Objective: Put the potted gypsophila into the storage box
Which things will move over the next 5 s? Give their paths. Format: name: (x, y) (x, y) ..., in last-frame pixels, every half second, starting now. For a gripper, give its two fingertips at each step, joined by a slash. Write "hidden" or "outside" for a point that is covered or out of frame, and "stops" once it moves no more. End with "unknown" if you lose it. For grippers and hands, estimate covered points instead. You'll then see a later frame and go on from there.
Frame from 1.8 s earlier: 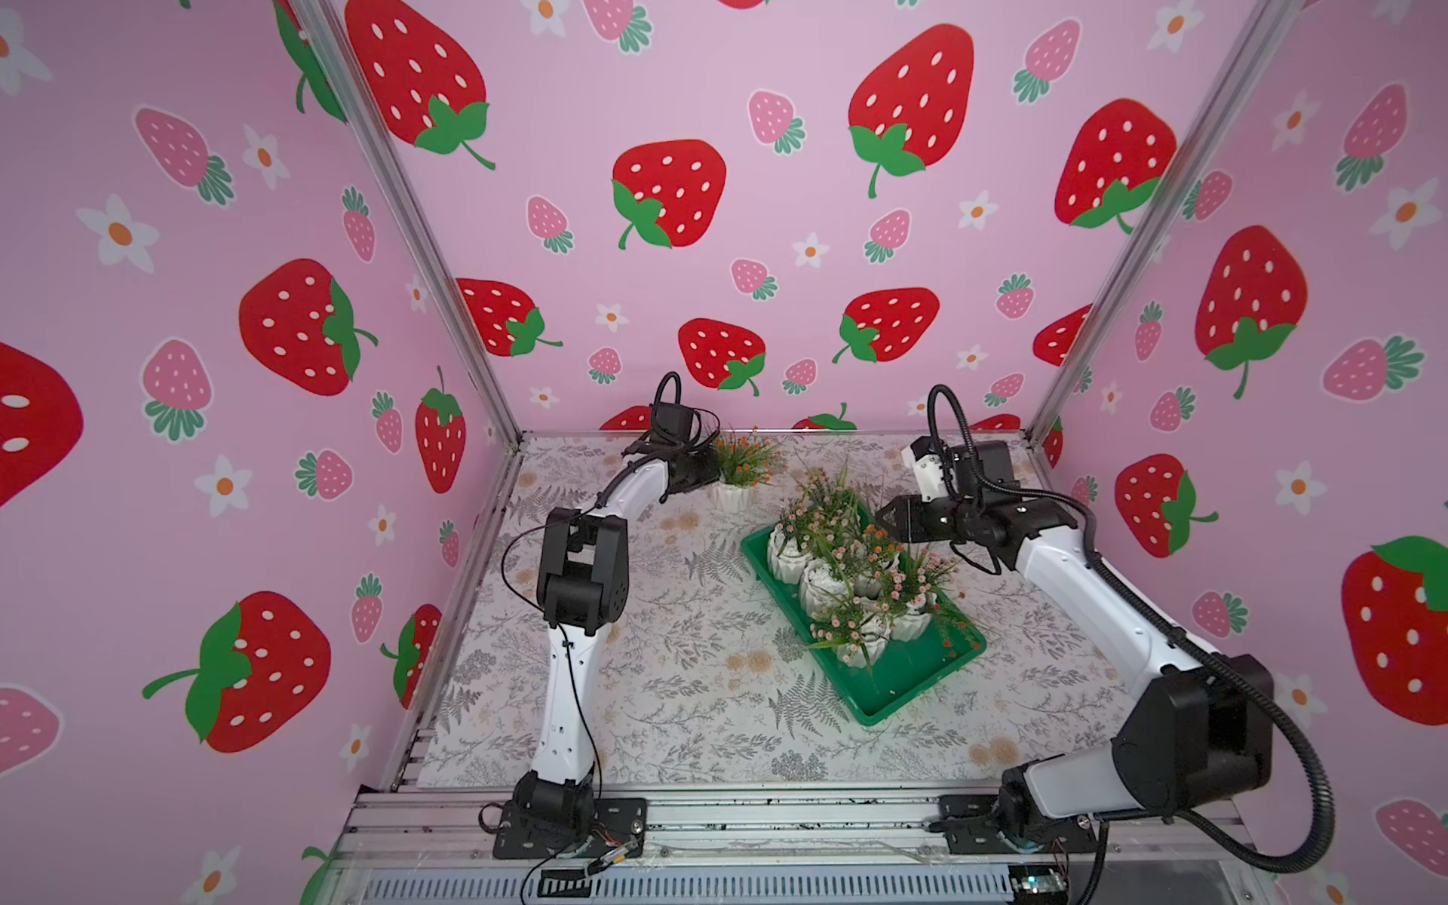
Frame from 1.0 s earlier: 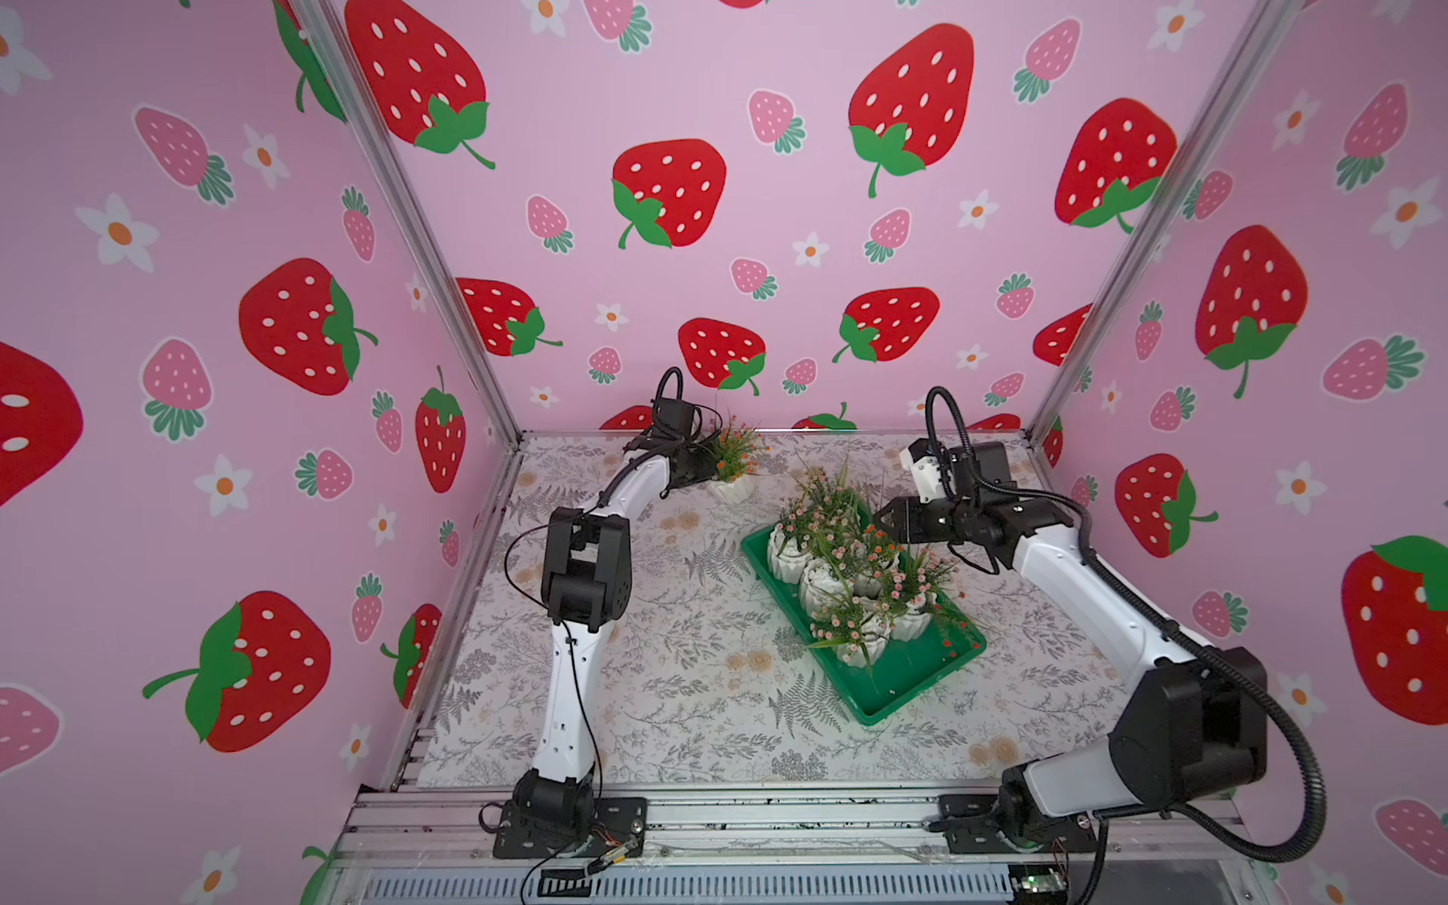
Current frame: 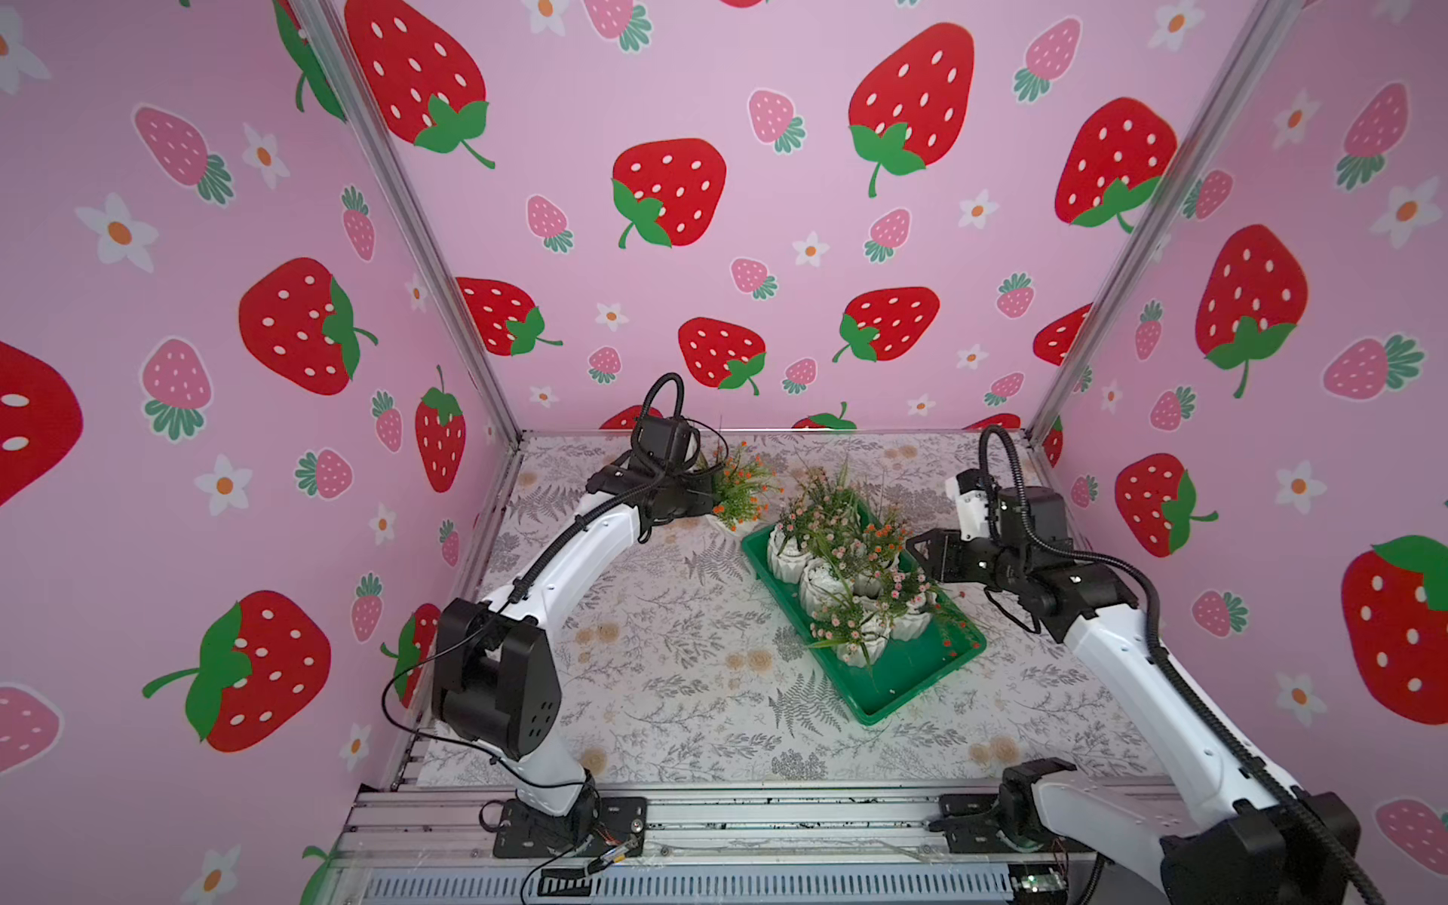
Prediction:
white pot with orange gypsophila: (733, 495) (792, 556) (827, 587) (764, 580) (758, 584) (746, 583) (734, 582) (742, 581) (814, 590) (891, 620) (878, 632)
green storage box: (862, 611) (862, 611) (862, 611) (862, 611) (857, 611) (833, 613) (809, 614) (785, 615) (771, 615) stops
robot's left gripper: (702, 496)/(707, 495) (750, 534)/(755, 536) (807, 569)/(811, 572) (730, 564)/(736, 565) (725, 571)/(730, 572) (719, 576)/(723, 577) (698, 569)/(703, 570) (697, 568)/(703, 569) (791, 564)/(796, 566) (867, 600)/(871, 604) (846, 606)/(850, 609)
robot's right gripper: (908, 544)/(928, 545) (948, 572)/(969, 575) (961, 585)/(984, 591) (991, 629)/(1008, 645) (968, 649)/(982, 665) (962, 647)/(970, 656) (928, 636)/(935, 643) (882, 614)/(892, 621) (942, 581)/(961, 595) (952, 575)/(970, 583) (954, 576)/(972, 585)

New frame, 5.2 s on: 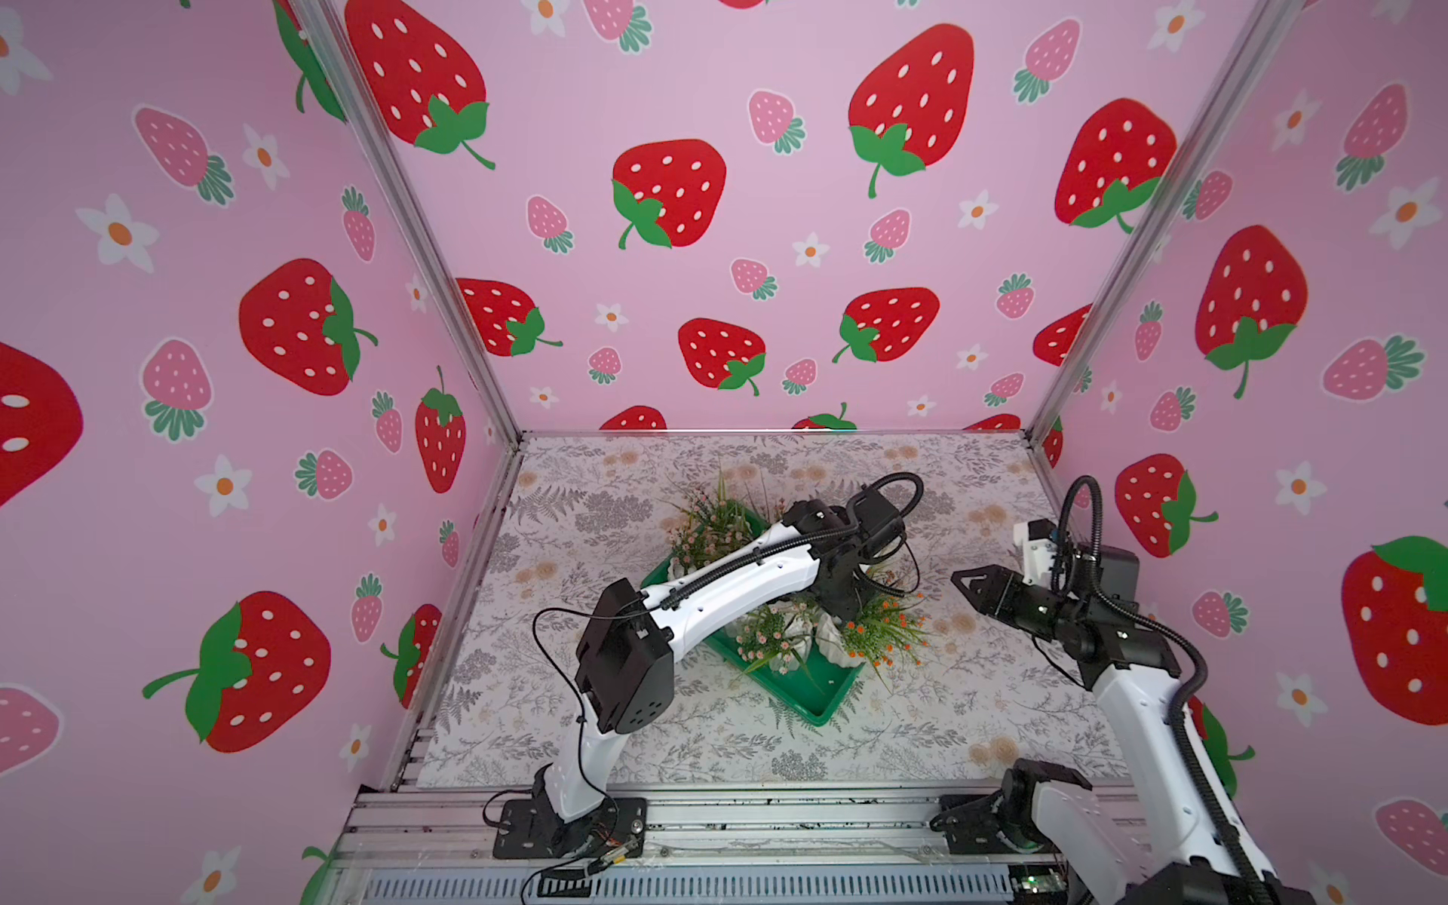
robot's right gripper: (954, 576)/(971, 585) (955, 576)/(972, 585) (955, 576)/(972, 585) (955, 577)/(972, 586) (948, 587)/(964, 596) (922, 623)/(929, 627) (888, 640)/(889, 641) (870, 637)/(871, 638) (872, 626)/(873, 627) (924, 599)/(925, 599) (932, 596)/(933, 597)

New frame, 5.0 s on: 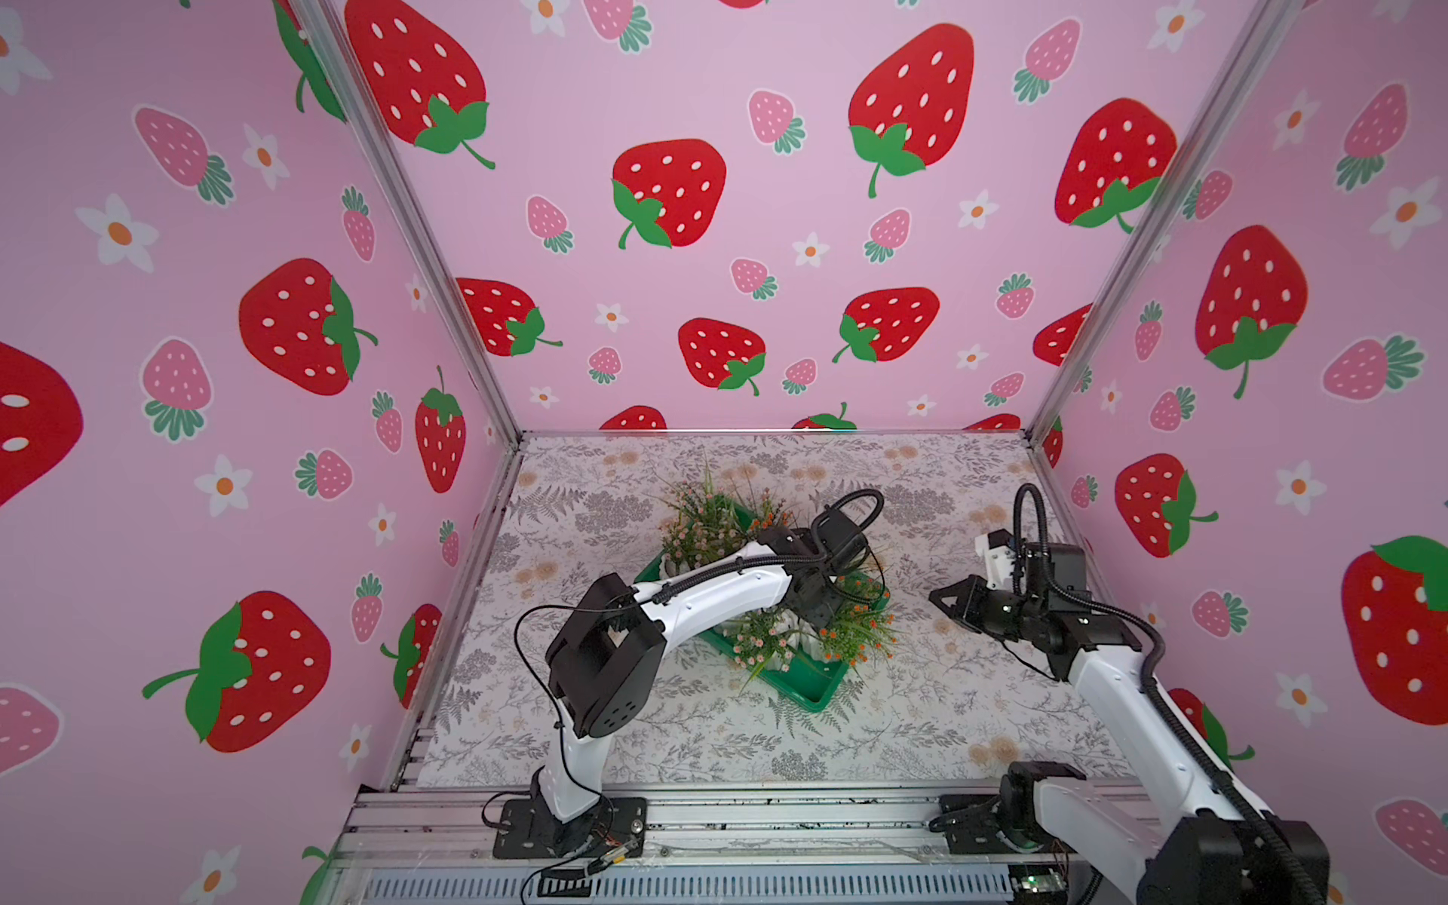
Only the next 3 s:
robot's left gripper: (810, 600)/(814, 603) (801, 593)/(815, 604) (788, 559)/(807, 571) (699, 493)/(740, 499) (563, 537)/(619, 527) (562, 560)/(614, 552) (570, 562)/(616, 556)
robot's right gripper: (932, 596)/(933, 597) (938, 591)/(943, 594) (946, 579)/(954, 585) (959, 538)/(979, 548) (988, 519)/(1043, 539) (990, 559)/(1049, 568) (972, 558)/(1030, 565)

